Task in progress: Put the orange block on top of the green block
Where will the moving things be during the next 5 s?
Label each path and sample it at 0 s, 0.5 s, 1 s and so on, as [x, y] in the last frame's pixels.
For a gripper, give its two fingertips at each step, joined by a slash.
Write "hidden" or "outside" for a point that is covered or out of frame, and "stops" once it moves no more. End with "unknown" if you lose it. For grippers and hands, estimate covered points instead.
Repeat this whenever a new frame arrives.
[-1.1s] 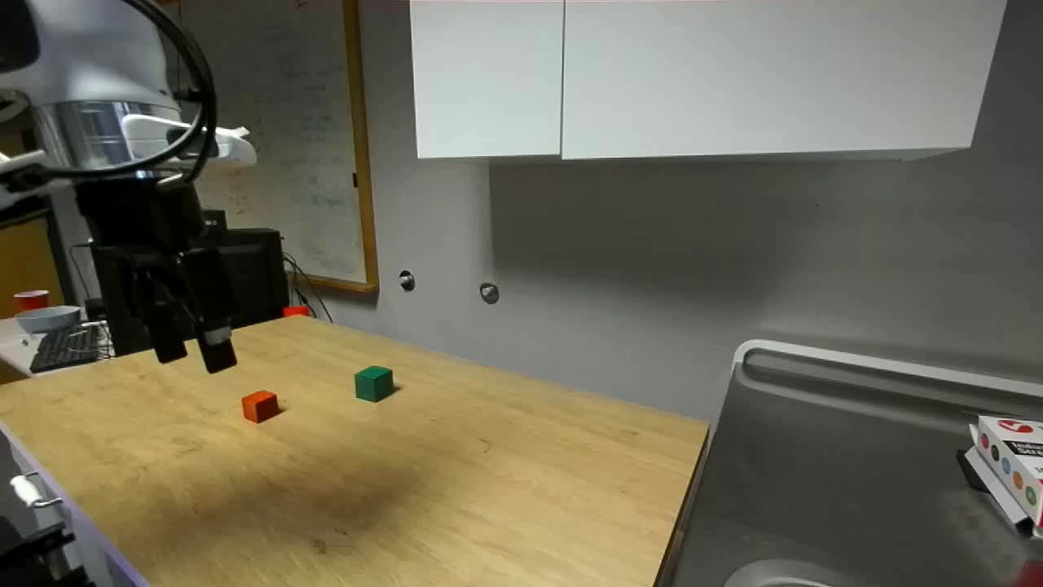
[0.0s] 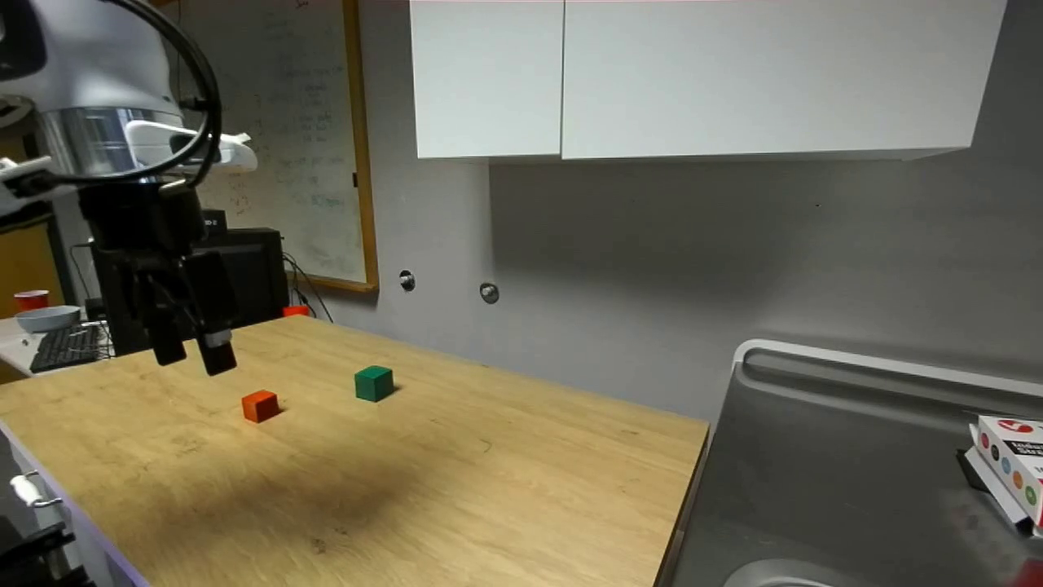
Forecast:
orange block: [261, 406] [261, 406] [261, 406] [261, 406] [262, 407] [263, 407] [277, 390] [307, 355] [346, 336] [373, 350] [378, 357]
gripper: [219, 377]/[172, 369] [237, 362]/[185, 362] [231, 350]/[177, 356] [241, 347]/[192, 352] [273, 373]/[235, 368] [279, 418]/[251, 408] [282, 413]/[267, 409] [320, 357]/[305, 357] [360, 340]/[346, 340] [387, 361]/[374, 361] [389, 365]/[375, 364]

